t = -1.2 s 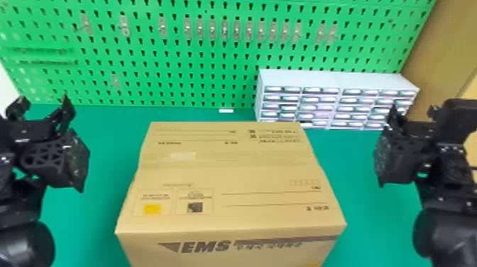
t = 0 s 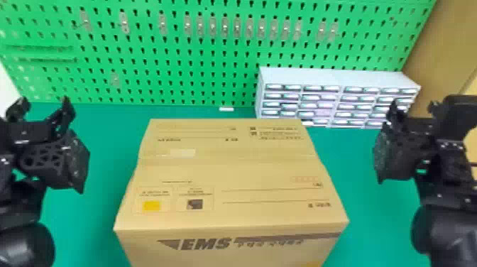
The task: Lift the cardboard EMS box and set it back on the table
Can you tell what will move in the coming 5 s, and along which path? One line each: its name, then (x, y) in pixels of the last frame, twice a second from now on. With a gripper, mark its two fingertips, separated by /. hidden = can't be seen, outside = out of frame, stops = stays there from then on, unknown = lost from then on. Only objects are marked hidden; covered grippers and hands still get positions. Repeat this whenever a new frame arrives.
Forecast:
cardboard EMS box: (230, 202) (230, 194) (230, 186) (231, 179) (231, 179) (231, 179) (231, 179) (231, 179) (229, 179) (227, 178) (227, 174)
left gripper: (24, 98)/(66, 97) (23, 97)/(65, 96) (23, 97)/(65, 96) (24, 98)/(66, 96) (28, 107)/(67, 105) (32, 116)/(71, 113) (37, 118)/(75, 116) (61, 112)/(99, 112) (83, 106)/(119, 109) (89, 104)/(124, 107) (89, 100)/(124, 102)
right gripper: (393, 102)/(432, 102) (392, 101)/(431, 101) (390, 100)/(430, 101) (390, 101)/(429, 101) (389, 111)/(426, 114) (387, 125)/(423, 129) (380, 125)/(414, 128) (357, 121)/(390, 122) (338, 118)/(370, 118) (333, 117)/(365, 117) (332, 112)/(364, 112)

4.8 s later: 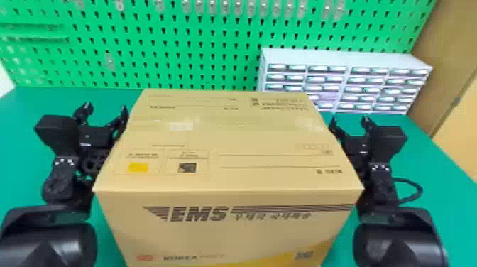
cardboard EMS box: (227, 177) (226, 170) (223, 163) (220, 154) (220, 153) (220, 153) (220, 157) (220, 164) (221, 172) (222, 178) (222, 182)
left gripper: (90, 103)/(125, 106) (87, 95)/(123, 97) (83, 86)/(120, 88) (74, 76)/(113, 77) (72, 75)/(112, 76) (72, 75)/(112, 76) (74, 79)/(112, 81) (76, 87)/(113, 88) (78, 94)/(114, 96) (80, 110)/(115, 112) (63, 115)/(100, 116)
right gripper: (333, 116)/(365, 116) (331, 106)/(363, 106) (330, 96)/(362, 95) (330, 85)/(363, 83) (331, 83)/(364, 83) (331, 83)/(364, 82) (331, 88)/(363, 87) (329, 97)/(361, 96) (328, 105)/(359, 105) (329, 119)/(360, 120) (350, 128)/(382, 129)

